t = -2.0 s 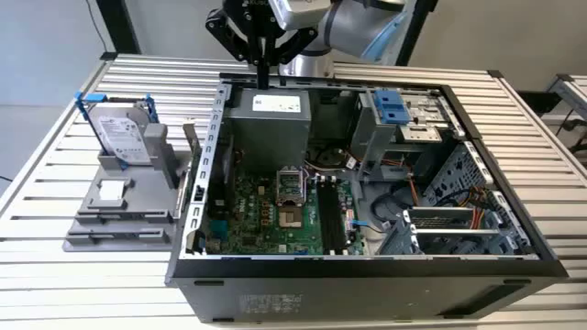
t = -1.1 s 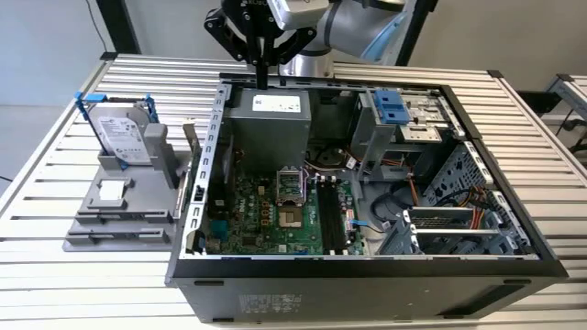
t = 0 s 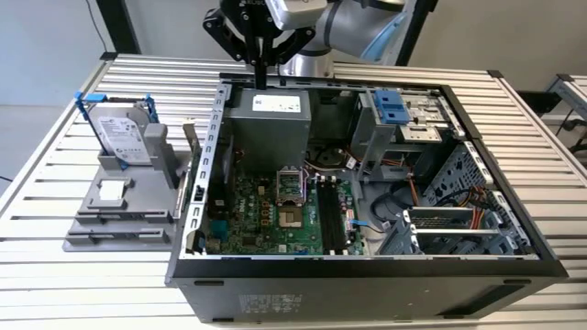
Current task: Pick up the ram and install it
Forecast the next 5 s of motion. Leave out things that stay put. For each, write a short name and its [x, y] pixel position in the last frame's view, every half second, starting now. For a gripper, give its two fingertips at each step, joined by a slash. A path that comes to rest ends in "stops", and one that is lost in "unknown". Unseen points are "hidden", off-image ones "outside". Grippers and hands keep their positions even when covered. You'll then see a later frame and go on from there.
gripper: [263, 86]/[263, 86] [260, 86]/[260, 86] [252, 85]/[252, 85] [238, 85]/[238, 85] [226, 84]/[226, 84] [211, 84]/[211, 84] [196, 83]/[196, 83] [180, 83]/[180, 83] [166, 82]/[166, 82] [151, 82]/[151, 82] [138, 81]/[138, 81]

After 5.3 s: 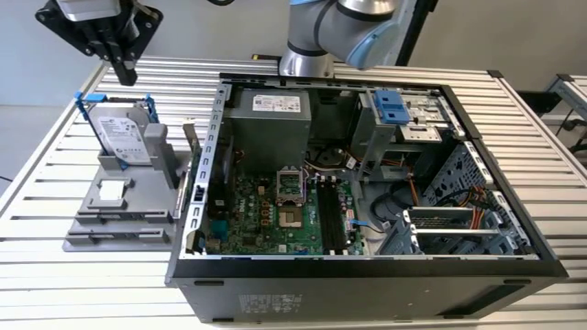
gripper: [132, 81]/[132, 81] [121, 81]/[121, 81] [119, 82]/[119, 82] [112, 94]/[112, 94] [105, 105]/[105, 105] [99, 115]/[99, 115] [85, 122]/[85, 122] [76, 126]/[76, 126] stops

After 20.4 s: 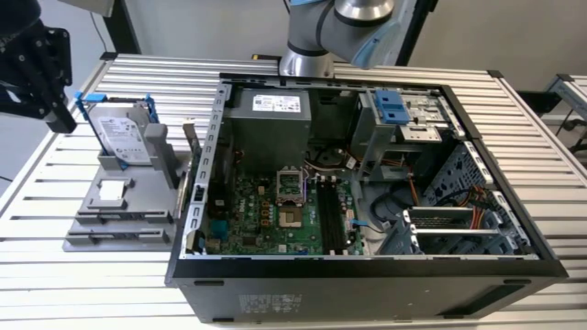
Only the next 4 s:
gripper: [66, 129]/[66, 129] [68, 128]/[68, 128] [68, 129]/[68, 129] [74, 96]/[49, 149] [74, 96]/[49, 149] [78, 100]/[51, 153] [82, 106]/[54, 159] [85, 112]/[58, 165] [88, 118]/[62, 171]

